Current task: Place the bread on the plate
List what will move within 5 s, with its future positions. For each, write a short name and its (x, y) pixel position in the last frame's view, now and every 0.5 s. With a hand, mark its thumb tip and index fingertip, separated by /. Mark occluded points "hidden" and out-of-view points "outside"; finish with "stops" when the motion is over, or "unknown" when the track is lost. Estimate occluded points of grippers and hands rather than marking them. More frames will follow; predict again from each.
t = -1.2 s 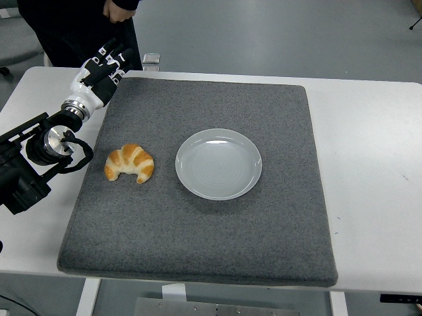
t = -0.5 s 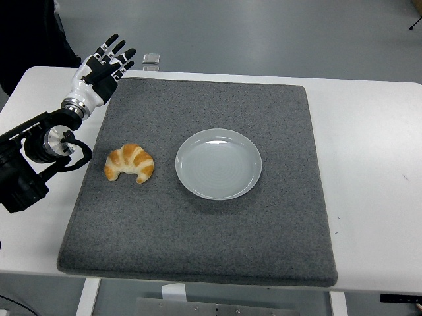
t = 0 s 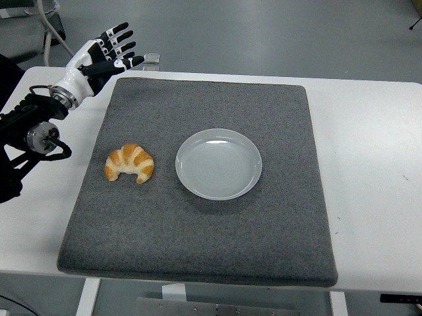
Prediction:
golden croissant: (130, 163) (130, 163) (130, 163) (130, 163) (130, 163) (130, 163) (130, 163) (129, 161) (131, 143) (136, 101) (158, 81)
white and black robot hand: (143, 59)/(127, 24) (135, 106)/(141, 54) (112, 155)/(139, 108) (114, 177)/(148, 133) (125, 178)/(157, 136) (134, 180)/(164, 143) (136, 177)/(159, 154) (136, 174)/(155, 159) (139, 155)/(157, 142) (143, 114)/(163, 100) (165, 95)/(187, 80)

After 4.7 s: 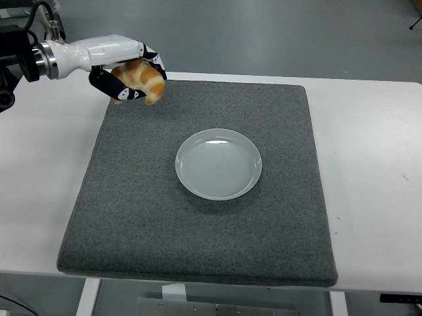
golden croissant: (137, 80) (172, 81) (231, 114) (218, 142) (211, 161) (209, 169) (208, 171) (207, 170) (209, 166) stops
white and black robot hand: (145, 94)/(166, 79) (179, 96)/(201, 82) (237, 128)/(261, 116) (223, 153)/(245, 145) (216, 170)/(237, 164) (214, 178)/(234, 171) (213, 179)/(233, 172) (211, 180)/(236, 169) (210, 172)/(249, 141) (215, 126)/(246, 74) (179, 67)/(183, 19)

